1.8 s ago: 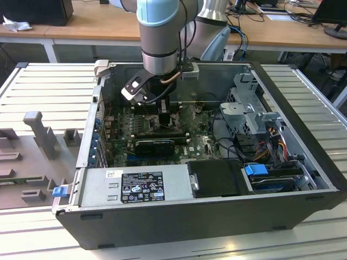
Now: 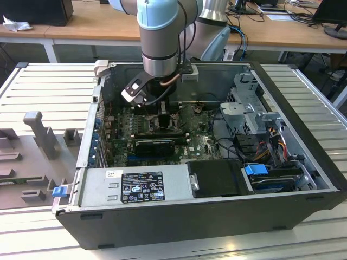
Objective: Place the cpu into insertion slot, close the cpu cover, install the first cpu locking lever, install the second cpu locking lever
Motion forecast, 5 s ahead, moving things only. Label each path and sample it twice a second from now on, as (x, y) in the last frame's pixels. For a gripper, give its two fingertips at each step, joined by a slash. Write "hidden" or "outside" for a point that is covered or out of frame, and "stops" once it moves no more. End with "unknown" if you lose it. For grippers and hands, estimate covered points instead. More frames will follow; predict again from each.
gripper: (164, 130)/(163, 118) (164, 130)/(163, 117) (164, 130)/(163, 117) (164, 128)/(163, 116) (164, 128)/(163, 116) (164, 126)/(163, 120) (166, 119)/(166, 119) (167, 119)/(167, 119) (167, 118)/(167, 118) (167, 117)/(167, 117) (167, 115)/(167, 115)

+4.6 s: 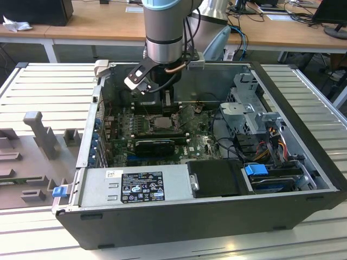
gripper: (167, 117)/(167, 117) (167, 115)/(167, 114) (167, 113)/(167, 113) (168, 110)/(167, 110) (170, 110)/(170, 110) (171, 108)/(171, 108) (174, 108)/(174, 108) (176, 107)/(176, 107) (176, 106)/(176, 106) stops

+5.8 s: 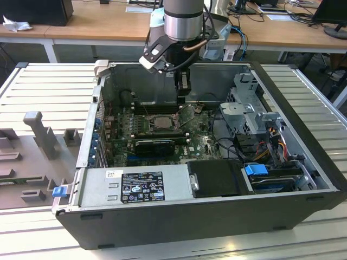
gripper: (180, 103)/(180, 103) (183, 103)/(183, 103) (185, 103)/(185, 103) (187, 103)/(187, 103) (190, 104)/(190, 104) (193, 106)/(193, 106) (197, 108)/(197, 108) (200, 110)/(200, 110) (199, 112)/(199, 112) (194, 113)/(194, 112) (193, 113)/(193, 113)

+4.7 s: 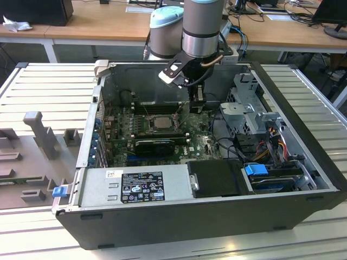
metal CPU socket cover: (182, 114) (181, 114) (180, 114) (179, 114) (178, 114) (177, 113) (170, 117) (164, 121) stops
gripper: (193, 113)/(193, 113) (192, 113)/(192, 113) (190, 113)/(190, 113) (188, 113)/(188, 113) (187, 113)/(187, 113) (184, 113)/(184, 113) (182, 113)/(182, 113) (180, 113)/(180, 113) (175, 115)/(175, 114) (173, 117)/(173, 117) (167, 117)/(167, 117)

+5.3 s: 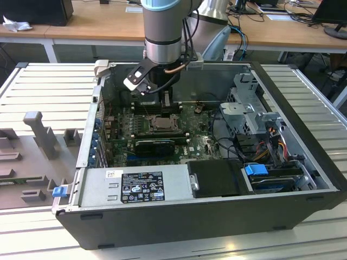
gripper: (166, 117)/(166, 117) (164, 117)/(164, 117) (164, 117)/(164, 117) (164, 117)/(164, 117) (164, 117)/(164, 117) (164, 116)/(164, 116) (164, 115)/(164, 115) (165, 113)/(164, 113) (165, 108)/(165, 108) (165, 103)/(165, 103) (165, 102)/(165, 102)

